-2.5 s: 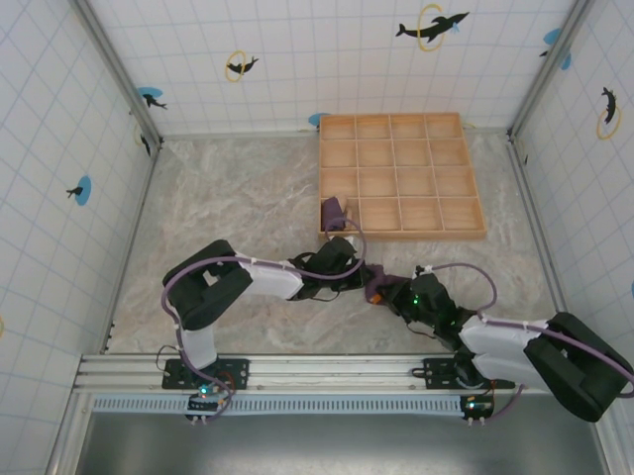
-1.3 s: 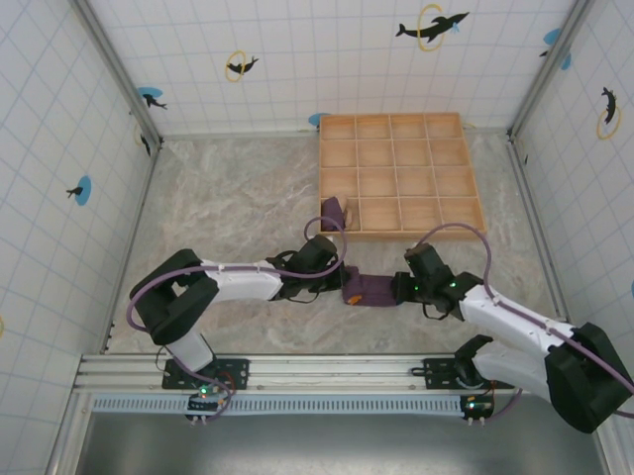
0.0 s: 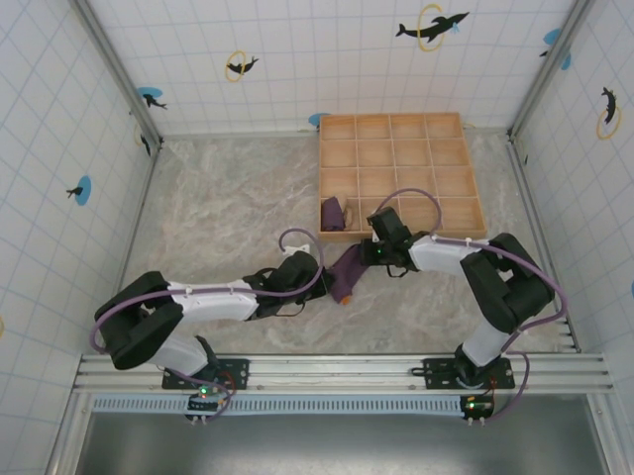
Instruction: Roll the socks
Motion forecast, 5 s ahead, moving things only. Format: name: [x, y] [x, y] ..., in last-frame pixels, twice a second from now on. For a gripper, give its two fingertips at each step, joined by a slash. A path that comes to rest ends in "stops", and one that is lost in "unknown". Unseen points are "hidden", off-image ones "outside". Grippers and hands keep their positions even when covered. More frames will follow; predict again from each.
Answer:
purple sock with teal toe: [347, 272] [346, 273] [351, 275] [355, 274] [356, 273] [358, 272] [361, 271] [364, 270] [366, 268] stops
robot's left gripper: [331, 280]/[332, 279] [325, 283]/[326, 282] [330, 284]/[332, 283] [336, 284]/[337, 284] [336, 285]/[337, 284] [335, 284]/[337, 283] [320, 284]/[348, 272] [327, 287]/[351, 277] [339, 285]/[356, 278] [339, 284]/[352, 278] [344, 277]/[355, 270]
robot's right gripper: [365, 252]/[366, 252] [357, 249]/[371, 247] [343, 289]/[363, 273] [342, 307]/[359, 287] [338, 302]/[352, 285] [342, 293]/[345, 289] [348, 289]/[351, 287] [354, 284]/[356, 283] [359, 282]/[361, 283] stops

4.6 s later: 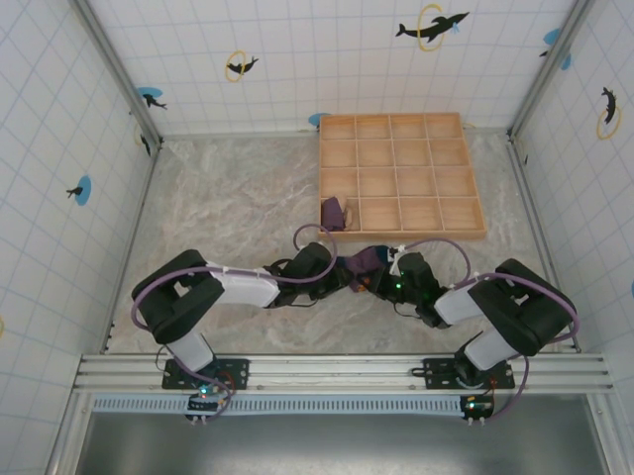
purple sock with teal toe: [367, 265] [368, 265] [370, 264] [366, 264] [362, 266] [362, 266] [361, 265] [360, 264] [358, 261] stops
robot's left gripper: [340, 283]/[352, 276] [344, 276]/[355, 270] [354, 271]/[355, 270] [347, 271]/[349, 270] [342, 274]/[344, 273] [342, 275]/[344, 274] [340, 274]/[343, 273] [334, 277]/[351, 268] [337, 276]/[353, 268] [332, 267]/[346, 260] [335, 268]/[347, 261]
robot's right gripper: [360, 278]/[362, 279] [362, 278]/[364, 279] [362, 277]/[368, 279] [357, 288]/[374, 282] [348, 300]/[363, 282] [343, 294]/[354, 278] [350, 283]/[352, 281] [356, 280]/[358, 279] [356, 277]/[357, 277] [354, 273]/[355, 273] [353, 271]/[354, 271]

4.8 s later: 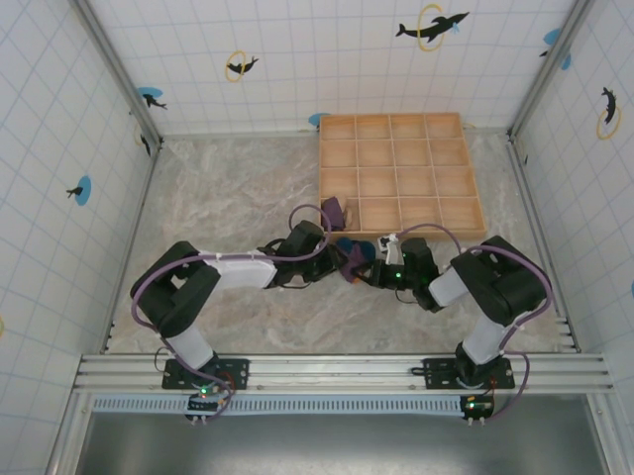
robot's left gripper: [333, 267]/[346, 260] [342, 264]/[346, 261] [339, 266]/[341, 265] [336, 273]/[339, 271] [337, 273]/[339, 272] [336, 274]/[338, 273] [325, 280]/[345, 266] [326, 271]/[349, 255] [335, 274]/[353, 263] [342, 272]/[356, 264] [351, 264]/[364, 257]
robot's right gripper: [353, 271]/[355, 272] [353, 270]/[354, 271] [357, 272]/[370, 274] [343, 291]/[363, 274] [339, 292]/[355, 273] [338, 285]/[349, 271] [346, 275]/[349, 273] [359, 271]/[361, 270] [364, 269]/[366, 270] stops

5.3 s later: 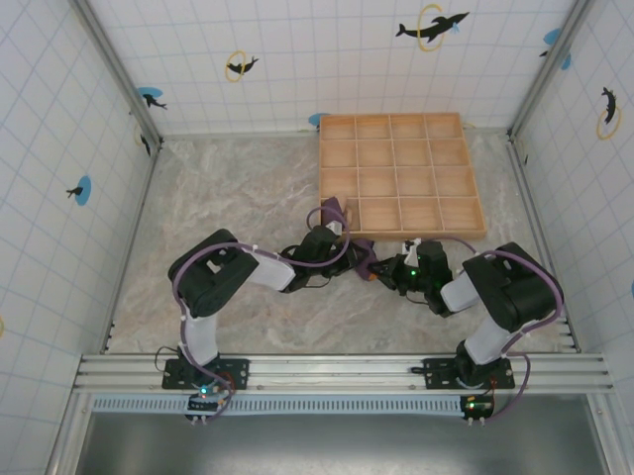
purple sock with teal toe: [363, 257] [363, 256] [364, 249] [371, 227] [369, 220] [369, 212] [371, 204] [382, 201] [395, 202] [389, 205] [381, 210]
robot's left gripper: [356, 260]/[367, 254] [360, 259]/[366, 256] [360, 246]/[365, 244] [369, 225]/[373, 225] [368, 215]/[371, 215] [362, 210]/[366, 209] [332, 206]/[355, 203] [303, 219]/[331, 215] [303, 221]/[330, 217] [302, 223]/[330, 220] [301, 228]/[329, 225]
robot's right gripper: [369, 267]/[370, 270] [369, 266]/[374, 273] [363, 246]/[381, 253] [376, 222]/[388, 227] [370, 216]/[376, 222] [365, 215]/[368, 217] [371, 203]/[373, 205] [383, 203]/[387, 205] [401, 200]/[407, 201] [390, 206]/[396, 207] [372, 213]/[378, 213]

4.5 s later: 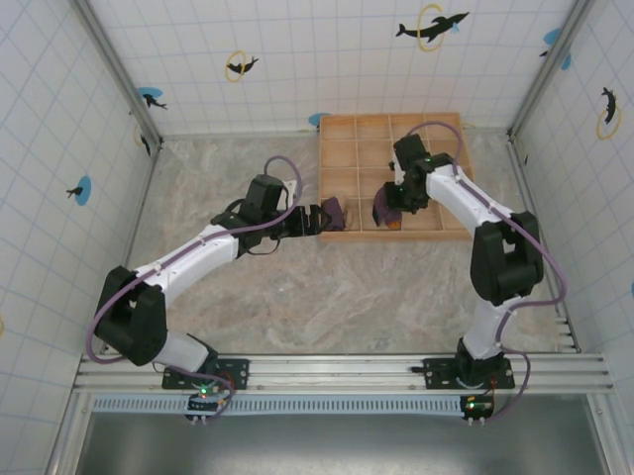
purple sock with teal toe: [389, 205] [381, 210] [373, 214] stops
robot's left gripper: [302, 223]/[330, 220] [301, 228]/[329, 225] [301, 228]/[328, 225] [302, 228]/[329, 225] [302, 229]/[328, 226] [302, 229]/[328, 226] [302, 229]/[328, 226] [297, 229]/[325, 225] [259, 213]/[293, 212] [197, 228]/[231, 222] [187, 253]/[219, 246]
robot's right gripper: [389, 207]/[396, 207] [372, 213]/[378, 213] [367, 219]/[372, 221] [364, 219]/[370, 221] [361, 220]/[377, 223] [364, 218]/[385, 221] [365, 219]/[375, 221] [359, 222]/[374, 223] [361, 198]/[393, 196] [410, 246]/[445, 246] [425, 251]/[460, 250]

